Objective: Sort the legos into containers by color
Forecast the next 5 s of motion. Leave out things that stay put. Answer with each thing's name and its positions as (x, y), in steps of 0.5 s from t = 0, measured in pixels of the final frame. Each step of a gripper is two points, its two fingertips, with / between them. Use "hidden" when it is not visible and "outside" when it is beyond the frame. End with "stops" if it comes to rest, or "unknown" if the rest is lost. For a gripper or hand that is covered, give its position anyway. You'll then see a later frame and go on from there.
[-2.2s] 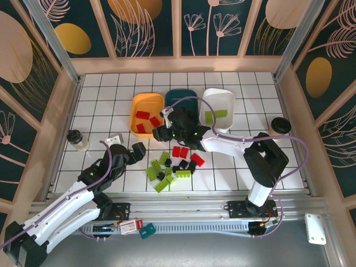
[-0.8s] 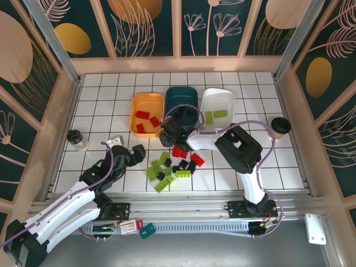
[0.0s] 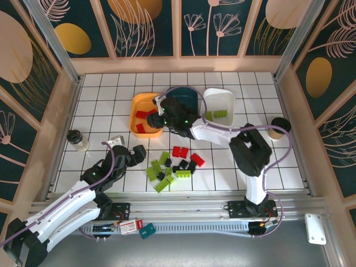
red lego brick: (151, 114) (143, 121) (141, 122) (141, 122) (141, 122) (141, 122) (141, 122) hidden (141, 122) stops
red lego brick: (176, 151) (176, 151) (176, 151) hidden hidden hidden hidden hidden hidden (156, 113) (155, 111)
robot's left gripper: (123, 154)/(141, 148) (134, 158)/(149, 155) (159, 150)/(172, 152) (168, 146)/(178, 149) (166, 144)/(178, 146) (170, 142)/(180, 144) (163, 146)/(172, 148) (159, 131)/(163, 131) (142, 109)/(148, 108) (141, 106)/(159, 101) (132, 131)/(149, 126)
robot's right gripper: (149, 118)/(156, 115) (149, 119)/(160, 116) (182, 127)/(195, 125) (196, 128)/(208, 128) (197, 129)/(210, 128) (199, 129)/(212, 129) (199, 128)/(212, 128) (200, 132)/(213, 132) (197, 143)/(210, 142) (187, 158)/(200, 154) (177, 149)/(189, 148)

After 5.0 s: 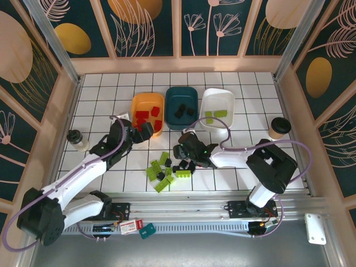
black lego brick: (168, 162) (168, 162) (168, 162) hidden hidden hidden hidden hidden (180, 112) stops
robot's left gripper: (131, 131)/(149, 126) (126, 143)/(143, 137) (127, 146)/(144, 141) (143, 155)/(158, 154) (162, 159)/(172, 162) (166, 160)/(170, 161) (168, 132)/(171, 132) (177, 108)/(182, 108) (173, 101)/(190, 100) (150, 125)/(167, 124) (145, 128)/(163, 126)
robot's right gripper: (177, 149)/(189, 148) (177, 148)/(181, 147) (147, 113)/(150, 112) (151, 117)/(161, 115) (176, 128)/(186, 126) (190, 124)/(200, 123) (195, 129)/(205, 129) (201, 140)/(211, 139) (197, 153)/(207, 151) (183, 179)/(194, 173) (179, 177)/(190, 170)

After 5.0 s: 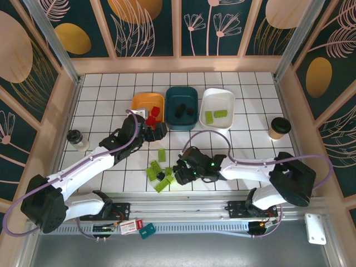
long green lego brick: hidden hidden (191, 160) (205, 134) (211, 123) (211, 123) (211, 123) (211, 123) (211, 123) hidden hidden
small green lego brick: (170, 179) (170, 179) (170, 179) (170, 179) (170, 179) (170, 179) (170, 179) hidden hidden hidden (221, 116)
robot's left gripper: (145, 128)/(163, 126) (143, 130)/(161, 128) (143, 130)/(161, 128) (140, 129)/(159, 127) (137, 133)/(156, 130) (132, 134)/(152, 131) (130, 135)/(150, 131) (130, 135)/(149, 131) (130, 135)/(150, 132) (131, 138)/(151, 135) (131, 138)/(151, 135)
robot's right gripper: (179, 177)/(191, 170) (178, 179)/(186, 172) (184, 177)/(187, 175) (212, 119)/(216, 119) (205, 109)/(217, 111) (171, 176)/(181, 167) (170, 186)/(177, 178) (171, 177)/(173, 175) (203, 128)/(207, 127) (211, 112)/(217, 113) (200, 116)/(211, 117)

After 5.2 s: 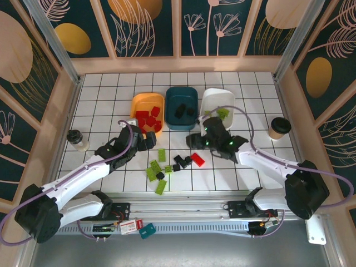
black lego brick: (189, 160) hidden hidden hidden (182, 152) stops
black lego brick: (183, 164) hidden hidden hidden hidden hidden (186, 117) stops
robot's left gripper: (132, 139)/(151, 135) (132, 139)/(151, 135) (131, 138)/(150, 135) (131, 138)/(151, 135) (132, 139)/(152, 136) (136, 141)/(155, 138) (154, 159)/(171, 164) (156, 186)/(170, 191) (152, 186)/(164, 189) (161, 185)/(166, 187) (174, 146)/(179, 147)
robot's right gripper: (188, 139)/(199, 136) (183, 172)/(190, 168) (181, 166)/(188, 163) (180, 157)/(184, 155) (186, 112)/(189, 112) (180, 110)/(191, 109) (192, 133)/(204, 131) (196, 135)/(208, 133) (198, 135)/(210, 133) (200, 131)/(213, 130) (208, 129)/(220, 129)

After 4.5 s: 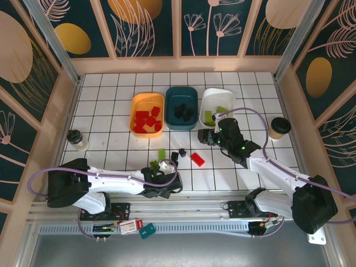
red lego brick: (197, 160) (197, 160) (197, 160) (197, 160) hidden (196, 158) (182, 144) (169, 130) (155, 116) (155, 116) hidden
robot's left gripper: (161, 185)/(166, 187) (174, 146)/(179, 146) (210, 108)/(214, 108) (203, 100)/(218, 101) (165, 114)/(184, 114) (137, 137)/(157, 135) (127, 150)/(147, 145) (136, 155)/(152, 153) (151, 151)/(165, 151) (154, 152)/(162, 153) (167, 137)/(171, 138)
robot's right gripper: (200, 131)/(213, 130) (208, 129)/(221, 129) (218, 125)/(231, 127) (208, 134)/(221, 135) (192, 160)/(204, 156) (194, 159)/(198, 157) (152, 118)/(156, 116) (146, 115)/(155, 111) (173, 125)/(183, 123) (187, 129)/(198, 127) (199, 132)/(210, 131)

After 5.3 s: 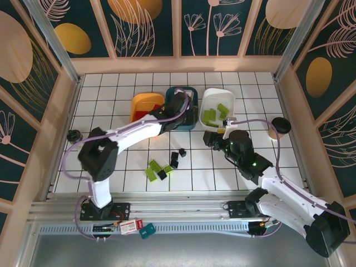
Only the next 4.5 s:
black lego brick: (182, 152) (182, 152) hidden hidden hidden hidden hidden hidden (172, 121) (172, 121)
robot's left gripper: (190, 112)/(194, 112) (210, 104)/(220, 105) (190, 103)/(208, 104) (148, 136)/(167, 136) (142, 140)/(161, 138) (145, 143)/(164, 143) (152, 146)/(170, 148) (144, 142)/(163, 142) (141, 145)/(160, 145) (142, 146)/(160, 146)
robot's right gripper: (206, 131)/(217, 131) (208, 134)/(220, 134) (198, 144)/(210, 142) (179, 151)/(189, 148) (178, 153)/(184, 151) (183, 139)/(186, 138) (177, 111)/(186, 110) (175, 136)/(186, 133) (173, 154)/(185, 150) (179, 152)/(186, 150)

